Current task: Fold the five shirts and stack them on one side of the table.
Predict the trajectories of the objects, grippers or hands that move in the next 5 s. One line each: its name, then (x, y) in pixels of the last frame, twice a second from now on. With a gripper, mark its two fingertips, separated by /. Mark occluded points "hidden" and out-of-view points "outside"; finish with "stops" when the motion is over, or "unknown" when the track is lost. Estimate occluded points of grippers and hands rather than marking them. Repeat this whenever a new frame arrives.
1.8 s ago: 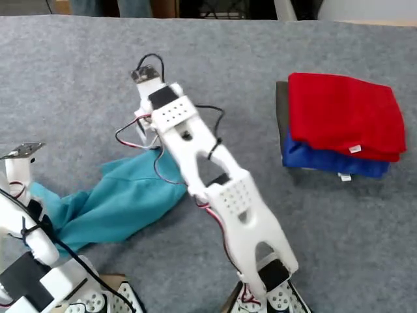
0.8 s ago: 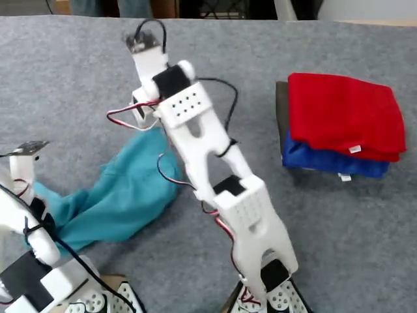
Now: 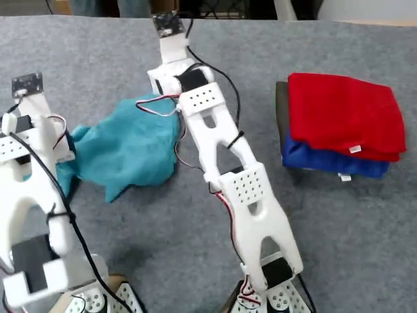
teal T-shirt: (117, 150) (115, 150) (115, 158) (119, 175) (120, 173) (121, 172) stops
left gripper: (76, 163)/(70, 166) (77, 188)/(70, 190) (59, 218)/(51, 217) (49, 225)/(43, 224) (48, 224)/(41, 223) (48, 222)/(40, 221) (47, 220)/(39, 220) (47, 220)/(39, 220) (47, 220)/(39, 220) (48, 223)/(41, 222) (48, 224)/(41, 222)
right gripper: (167, 100)/(175, 99) (150, 129)/(169, 124) (151, 165)/(162, 162) (160, 181)/(174, 179) (164, 163)/(178, 160) (168, 144)/(182, 141) (172, 129)/(185, 126) (173, 132)/(186, 128) (174, 130)/(187, 126) (174, 134)/(185, 129) (178, 132)/(184, 129)

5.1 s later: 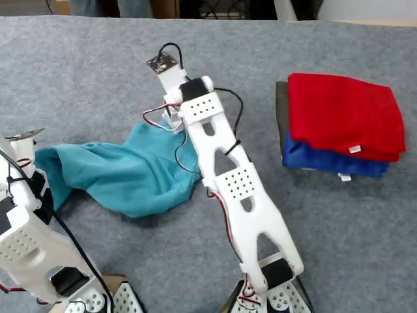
teal T-shirt: (124, 170) (140, 151) (153, 136) (153, 139) (154, 142) (164, 162) (156, 168) (155, 168) (161, 169) stops
left gripper: (48, 224)/(41, 222) (43, 198)/(36, 200) (44, 178)/(36, 182) (66, 180)/(58, 183) (89, 183)/(81, 184) (98, 226)/(90, 224) (76, 187)/(67, 189) (86, 177)/(77, 179) (104, 215)/(96, 212) (110, 187)/(98, 185) (113, 158)/(88, 166)
right gripper: (179, 132)/(184, 128) (207, 98)/(213, 95) (231, 71)/(237, 70) (230, 75)/(236, 74) (229, 80)/(236, 78) (246, 85)/(252, 82) (254, 96)/(259, 93) (255, 99)/(261, 96) (266, 99)/(272, 96) stops

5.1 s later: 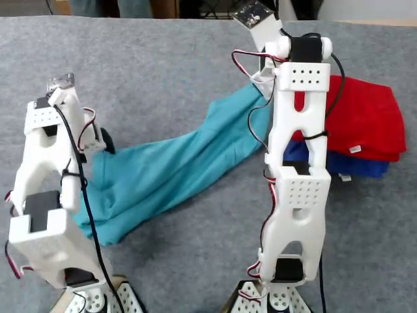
teal T-shirt: (163, 170) (160, 168) (149, 160) (147, 160) (147, 160) (147, 160) (147, 160) (147, 160) (147, 160) (148, 159) (139, 140)
left gripper: (114, 153)/(86, 163) (97, 159)/(91, 160) (88, 115)/(78, 119) (98, 113)/(72, 127) (89, 95)/(68, 104) (94, 99)/(74, 108) (98, 104)/(79, 111) (99, 110)/(83, 114) (102, 116)/(89, 119) (103, 115)/(97, 116) (85, 90)/(79, 92)
right gripper: (268, 100)/(274, 97) (266, 99)/(272, 97) (261, 101)/(267, 99) (255, 104)/(261, 102) (255, 104)/(261, 102) (255, 104)/(261, 102) (255, 104)/(261, 102) (255, 104)/(260, 102) (254, 104)/(260, 102) (255, 103)/(261, 100) (242, 59)/(248, 57)

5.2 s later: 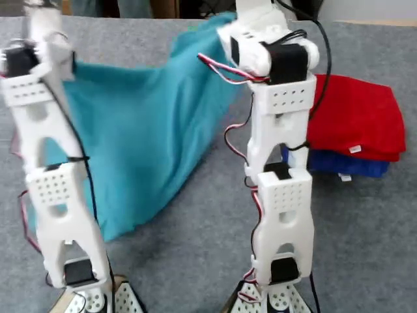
teal T-shirt: (133, 127) (140, 64) (162, 151) (131, 122) (129, 117) (133, 140) (130, 147) (126, 150) (123, 151) stops
left gripper: (74, 73)/(68, 76) outside (3, 150)/(0, 156) (5, 65)/(0, 70) (30, 78)/(24, 81) (49, 154)/(43, 157) (50, 179)/(44, 181) (47, 188)/(40, 190) (45, 194)/(38, 196) outside (31, 132)/(18, 139)
right gripper: (233, 31)/(240, 29) (270, 13)/(279, 9) outside (173, 0)/(180, 0) (173, 7)/(179, 5) (181, 73)/(186, 70) (193, 119)/(199, 115) (206, 156)/(212, 152) (214, 178)/(223, 172) (205, 156)/(220, 146) (191, 121)/(203, 113)

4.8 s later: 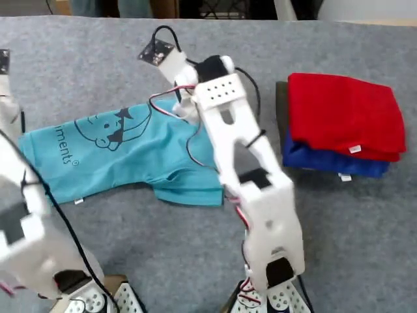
left gripper: (23, 133)/(8, 140) (32, 133)/(23, 136) (25, 134)/(19, 136) (21, 137)/(15, 140) (19, 142)/(13, 144) (15, 144)/(10, 146) (11, 140)/(6, 146) (8, 137)/(2, 145) (7, 133)/(0, 143) (10, 131)/(1, 142) (15, 142)/(6, 150)
right gripper: (193, 124)/(207, 113) (195, 123)/(203, 118) (197, 111)/(203, 107) (195, 110)/(202, 105) (194, 112)/(201, 107) (193, 116)/(201, 111) (195, 125)/(203, 119) (196, 134)/(206, 127) (195, 140)/(207, 132) (190, 149)/(205, 140) (182, 180)/(196, 169)

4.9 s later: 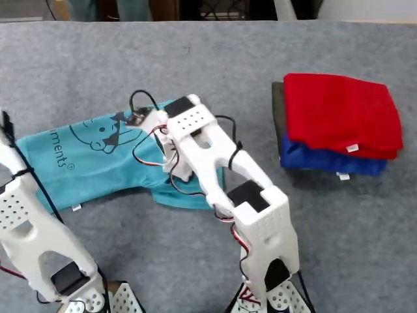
left gripper: (13, 140)/(3, 149) (24, 150)/(15, 154) (23, 156)/(16, 158) stops
right gripper: (184, 181)/(197, 171) (174, 173)/(189, 162) (173, 180)/(184, 171) (173, 201)/(182, 194) (180, 213)/(187, 206) (193, 216)/(196, 209) (193, 200)/(196, 194) (190, 180)/(193, 173) (183, 162)/(186, 155) (173, 146)/(177, 139) (168, 127)/(177, 111)

